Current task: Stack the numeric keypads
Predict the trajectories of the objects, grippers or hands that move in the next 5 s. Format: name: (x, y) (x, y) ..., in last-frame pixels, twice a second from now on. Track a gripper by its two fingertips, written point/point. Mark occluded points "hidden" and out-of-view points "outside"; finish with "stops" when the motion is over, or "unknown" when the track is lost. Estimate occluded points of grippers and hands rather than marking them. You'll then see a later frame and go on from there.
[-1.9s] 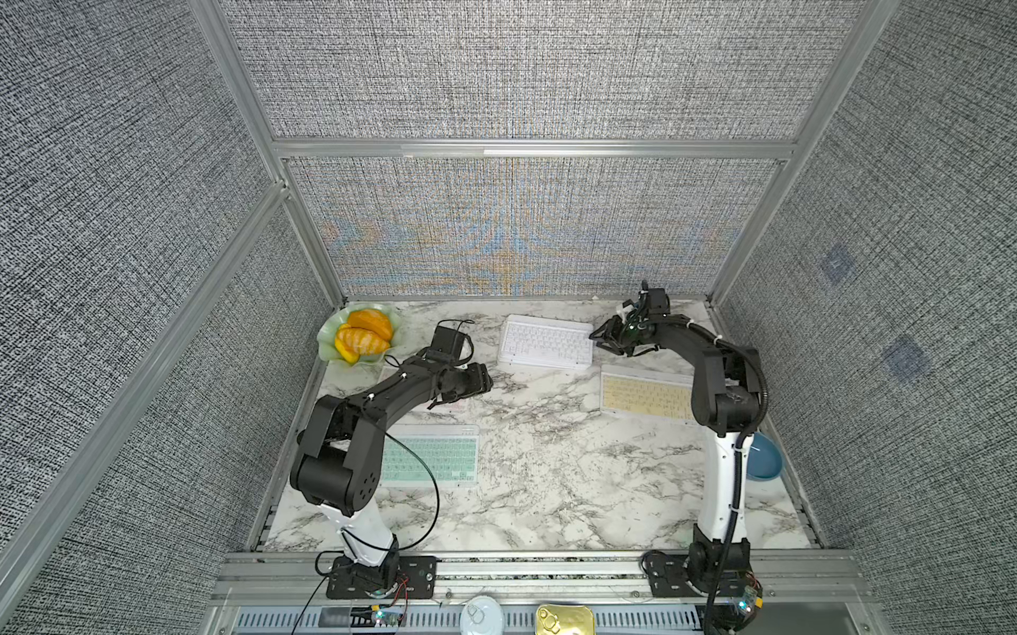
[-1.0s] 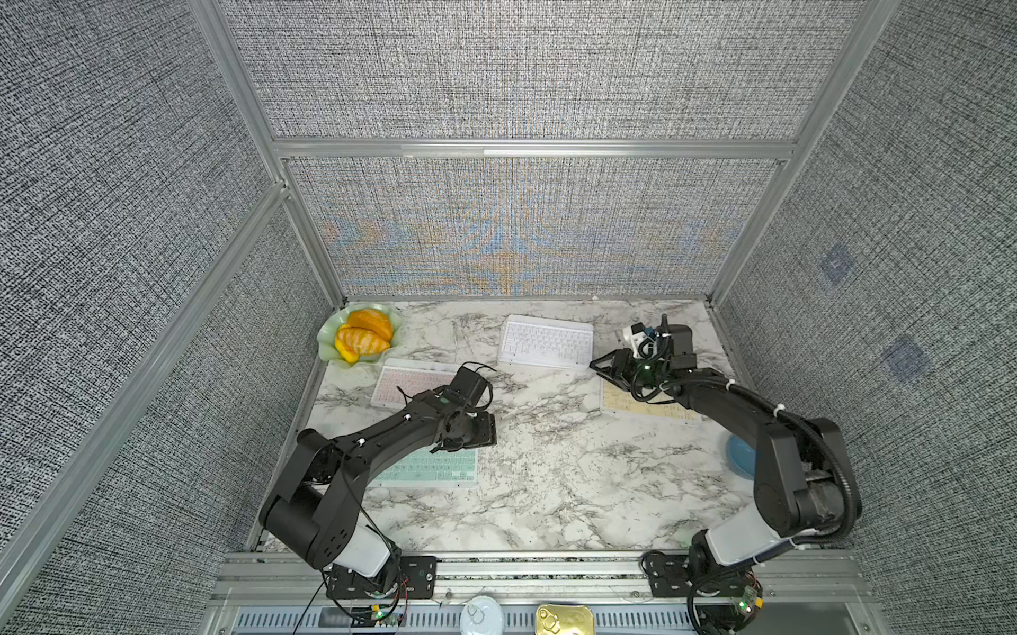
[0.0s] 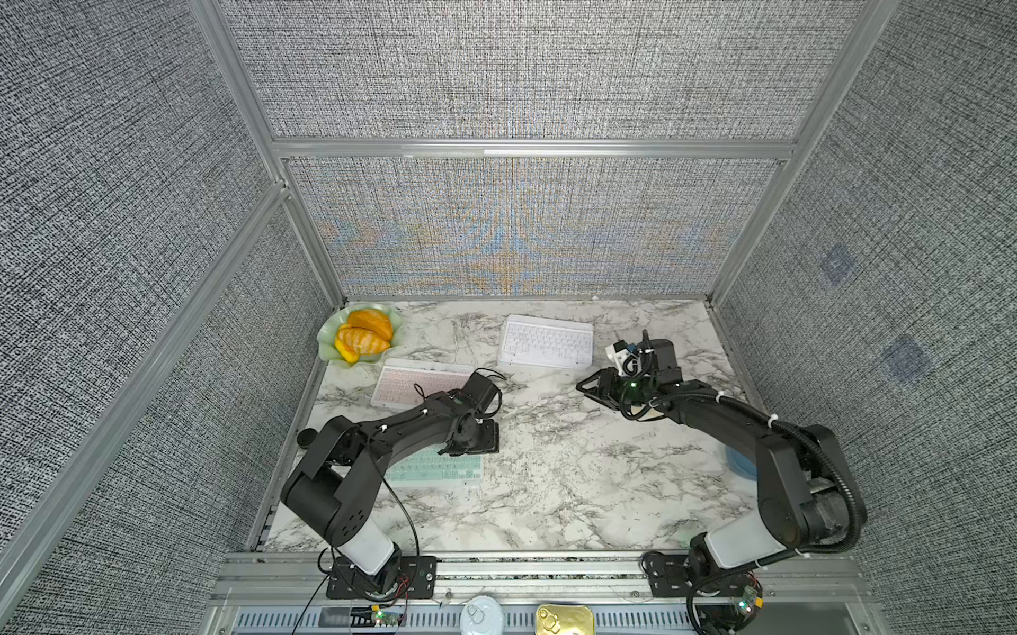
mint green keyboard: (431, 456) (477, 445) (523, 434) (534, 431) (535, 431) (537, 430) (540, 430) stops
left gripper: (497, 451)/(497, 441) (539, 439)/(539, 430) (580, 428)/(580, 420) (566, 428)/(566, 419) (538, 430)/(538, 421) (511, 433)/(511, 423) (509, 433)/(509, 424) (511, 435)/(511, 425) (513, 436)/(513, 427) stops
right gripper: (575, 386)/(585, 394) (590, 389)/(600, 397) (606, 392)/(615, 399) (601, 401)/(610, 408) (592, 411)/(599, 418) (583, 422)/(589, 428) (576, 425)/(581, 433) (573, 424)/(579, 431) (573, 424)/(578, 431) (570, 421)/(578, 430) (564, 417)/(577, 427)

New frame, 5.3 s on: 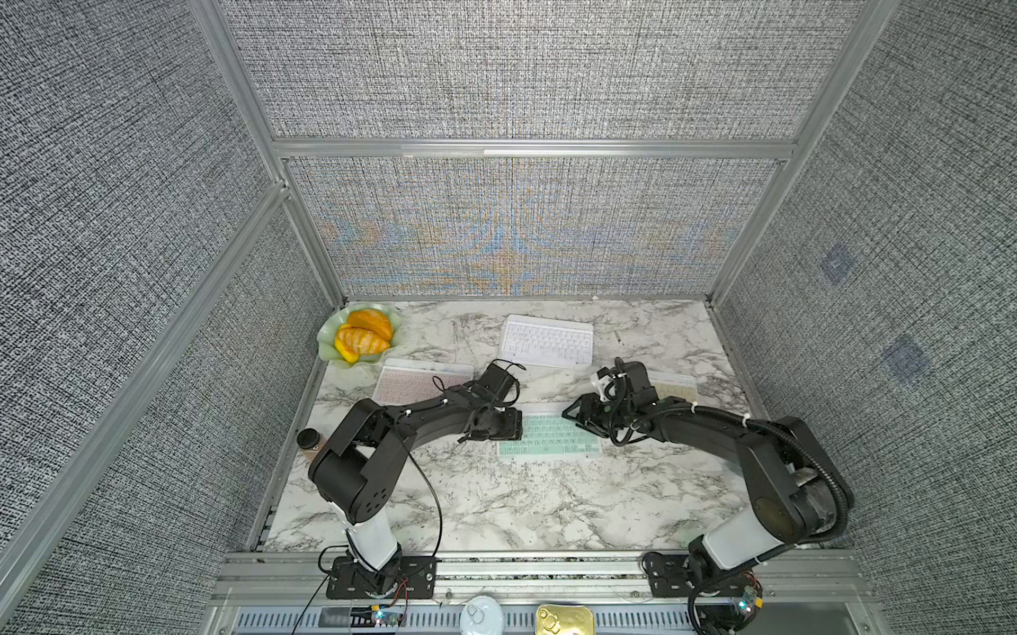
right gripper: (561, 414)/(577, 425) (571, 416)/(581, 425) (579, 422)/(585, 430) (577, 419)/(591, 430) stops

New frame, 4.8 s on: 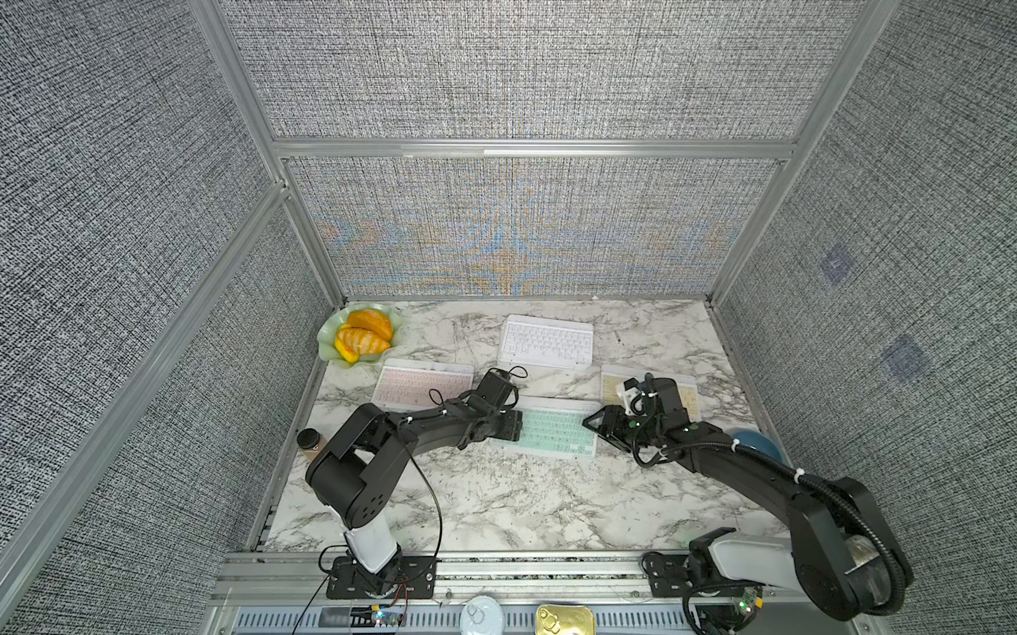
mint green keyboard: (545, 427) (565, 429) (569, 429) (570, 429) (569, 424) (567, 379) (556, 319) (550, 317) (550, 329) stops
left gripper: (520, 440)/(521, 429) (532, 443)/(541, 430) (536, 441)/(545, 429) (536, 441)/(545, 429) (532, 441)/(540, 430) (511, 386)/(517, 375) (502, 373)/(504, 363) (496, 372)/(498, 363) (497, 377)/(499, 367) stops
right gripper: (583, 422)/(597, 435) (578, 425)/(594, 436) (583, 430)/(597, 440) (594, 429)/(609, 440) (596, 427)/(607, 437) (592, 381)/(603, 392) (581, 321)/(592, 331) (572, 317)/(583, 326) (572, 329)/(584, 337) (574, 331)/(586, 339) (579, 334)/(592, 343)

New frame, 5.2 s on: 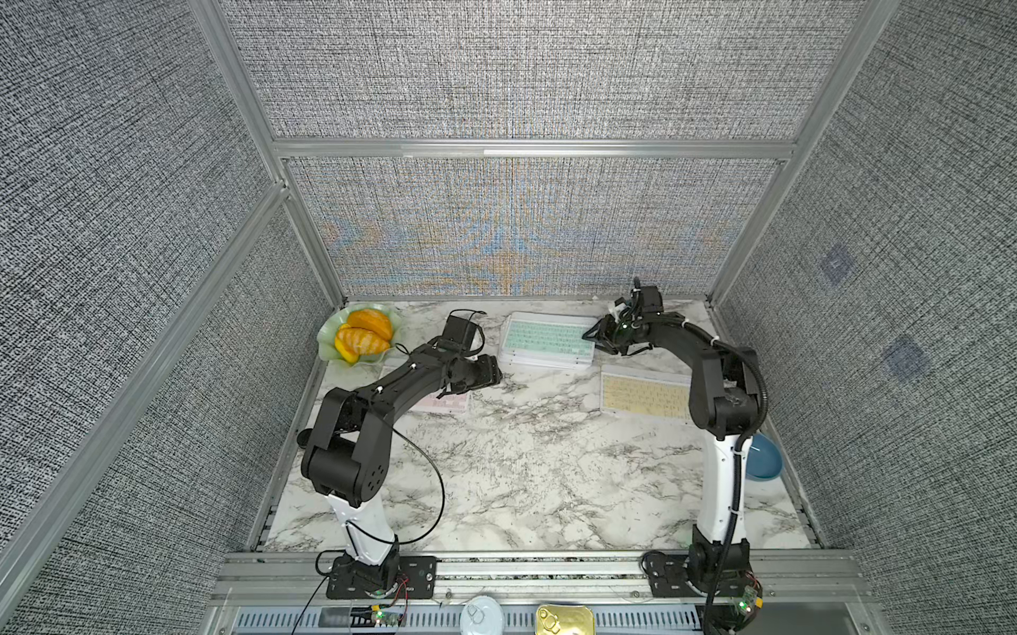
yellow keyboard: (650, 394) (650, 394) (650, 394) (646, 395) (629, 401) (598, 412) (577, 419) (572, 421) (570, 419) stops
left gripper: (499, 383)/(501, 373) (499, 384)/(501, 374) (499, 386)/(501, 377) (500, 390)/(502, 380) (501, 395)/(504, 386) (503, 404)/(506, 394) (510, 412)/(513, 402) (518, 417)/(522, 408) (520, 420)/(525, 411) stops
right gripper: (582, 335)/(594, 344) (588, 333)/(598, 341) (603, 357)/(612, 365) (603, 381)/(611, 388) (584, 396)/(591, 403) (554, 414)/(562, 421) (546, 411)/(553, 417) (578, 402)/(584, 408) (600, 411)/(607, 418) stops

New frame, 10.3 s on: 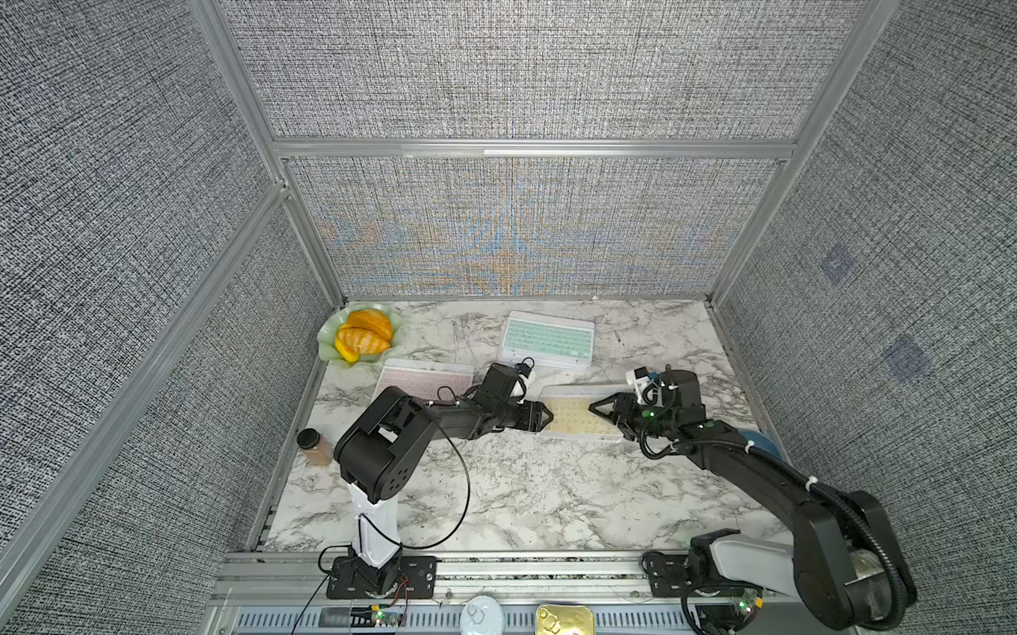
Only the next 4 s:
yellow keyboard: (585, 413) (586, 416) (588, 416) (578, 385) (560, 329) (551, 314) (550, 325) stops
left gripper: (540, 430)/(553, 416) (540, 433)/(555, 419) (537, 432)/(547, 419) (516, 391)/(525, 378) (494, 373)/(500, 362) (488, 374)/(493, 364) (489, 378)/(493, 369) stops
right gripper: (588, 408)/(609, 422) (599, 416)/(615, 429) (607, 422)/(621, 432) (602, 390)/(616, 400) (585, 333)/(598, 344) (574, 317)/(587, 326) (572, 326)/(585, 334) (574, 330)/(587, 339) (577, 330)/(592, 342)

